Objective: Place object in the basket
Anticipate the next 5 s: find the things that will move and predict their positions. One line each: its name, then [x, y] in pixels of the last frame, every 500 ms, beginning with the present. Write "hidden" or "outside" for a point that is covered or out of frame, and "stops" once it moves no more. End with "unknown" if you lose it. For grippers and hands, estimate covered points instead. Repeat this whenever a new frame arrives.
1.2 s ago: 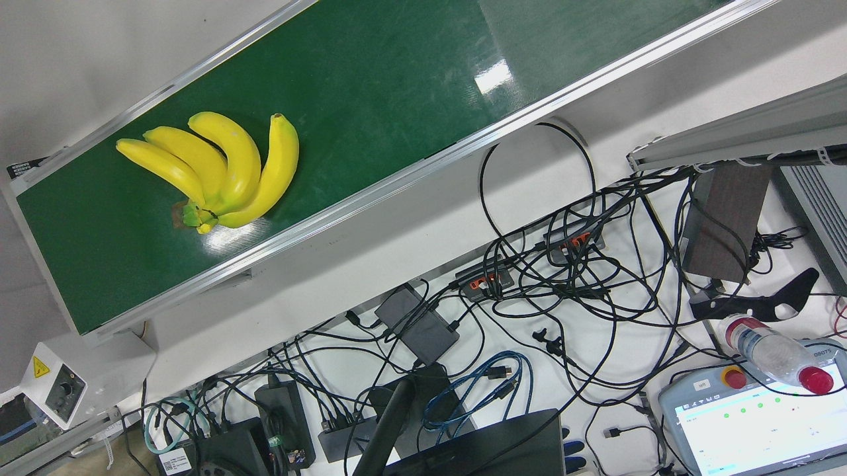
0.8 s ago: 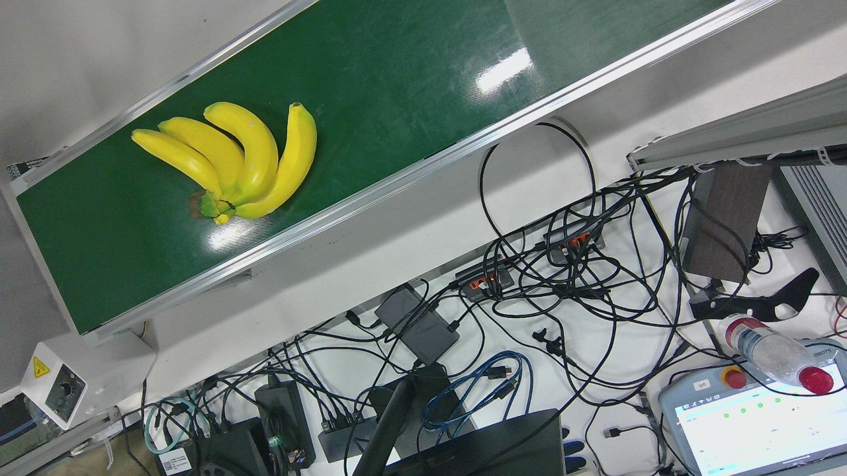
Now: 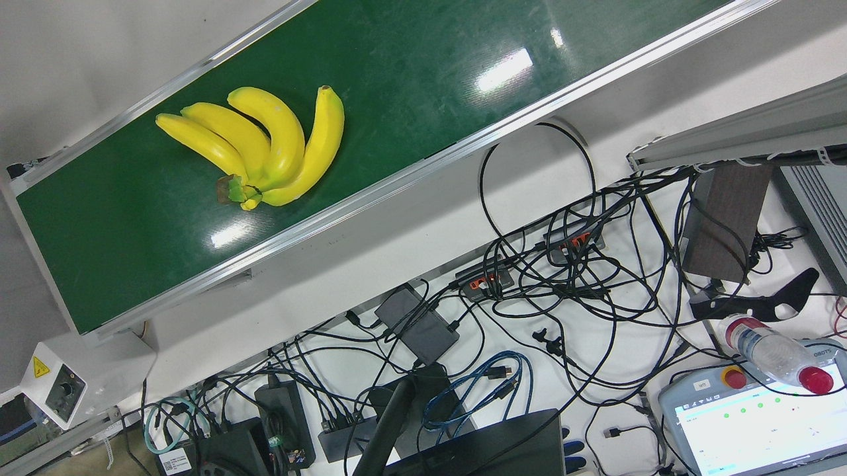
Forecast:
yellow banana bunch: [258, 147] [276, 137] [293, 127] [311, 118] [330, 107] [348, 97] [366, 86] [385, 75] [405, 63] [425, 52] [446, 40]

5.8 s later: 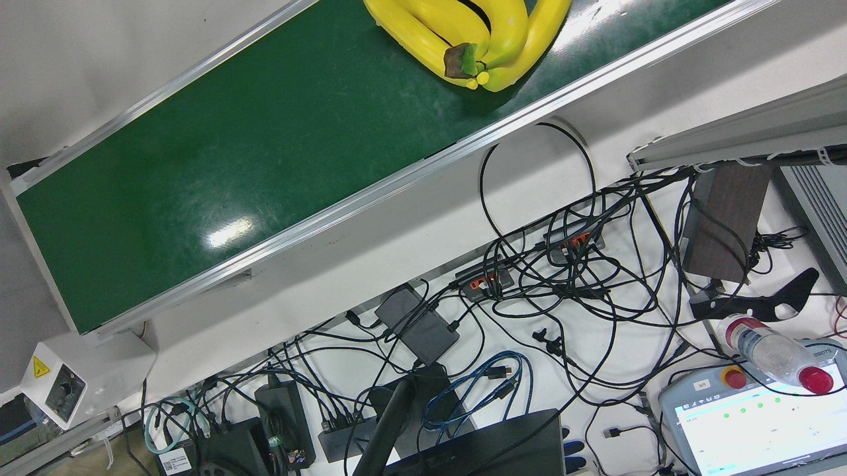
yellow banana bunch: [476, 22] [499, 10] [522, 3] [544, 0] [568, 0] [593, 0] [611, 0] hidden hidden hidden hidden

